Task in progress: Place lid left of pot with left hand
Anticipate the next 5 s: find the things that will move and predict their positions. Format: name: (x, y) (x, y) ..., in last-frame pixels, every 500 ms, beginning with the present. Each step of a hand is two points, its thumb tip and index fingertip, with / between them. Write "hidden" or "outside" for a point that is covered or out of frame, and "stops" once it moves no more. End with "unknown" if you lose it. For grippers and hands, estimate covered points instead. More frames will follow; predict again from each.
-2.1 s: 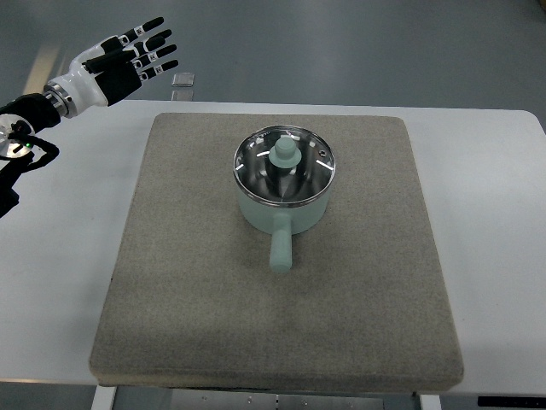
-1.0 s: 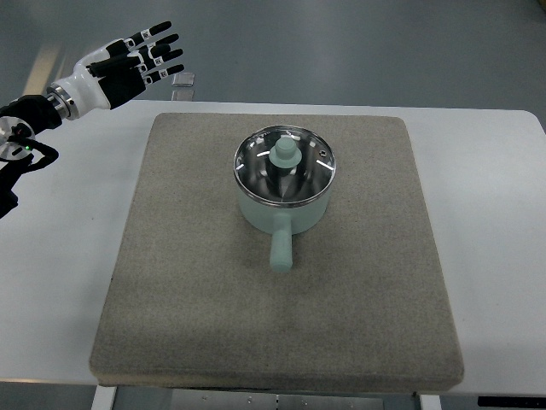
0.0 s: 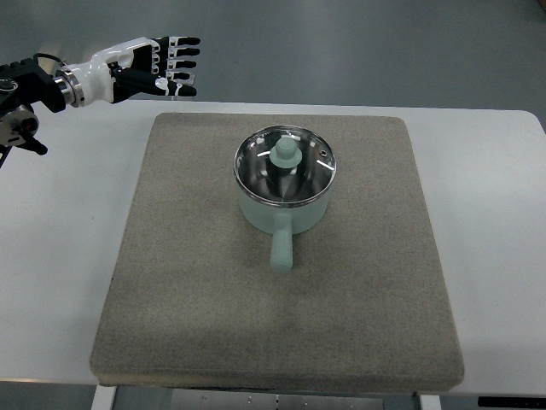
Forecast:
glass lid with mint green knob: (284, 166) (284, 166) (284, 166) (284, 166) (284, 166) (284, 166) (284, 166) (284, 166) (284, 166) (279, 155) (273, 142)
black and white left robot hand: (195, 92)/(200, 40) (207, 117)/(229, 53) (225, 137)/(272, 74) (240, 149)/(300, 98) (250, 157)/(315, 119) (262, 160)/(328, 128) (260, 164)/(322, 138) (265, 163)/(310, 146) (274, 158)/(302, 151) (270, 146)/(294, 140) (264, 134)/(287, 127)

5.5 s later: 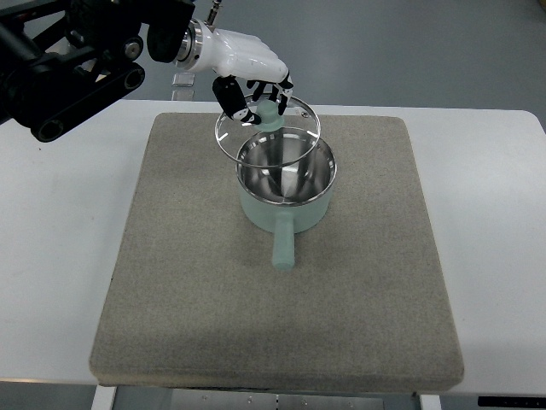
glass lid with mint green knob: (268, 130) (207, 127) (172, 136) (171, 162) (171, 166) stops
black and white left robot hand: (258, 121)/(281, 114) (197, 119)/(216, 109) (162, 129)/(179, 118) (162, 157)/(178, 146) (171, 151)/(187, 112) (182, 138)/(198, 67) (180, 99)/(166, 30) (157, 78)/(145, 30) (157, 67)/(143, 40) (145, 65)/(137, 40) (134, 63)/(131, 39)

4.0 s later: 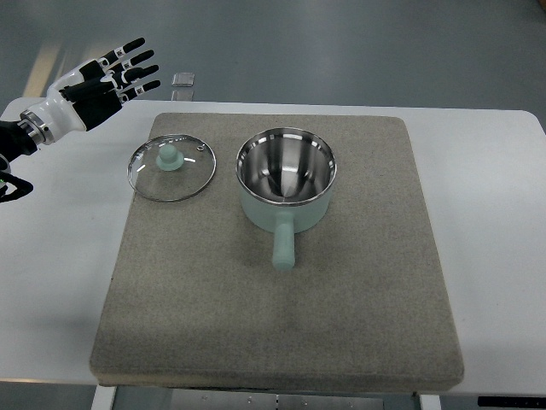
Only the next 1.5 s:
black and white left robot hand: (157, 67)/(143, 40) (145, 65)/(137, 40) (134, 63)/(131, 39) (125, 61)/(126, 38)

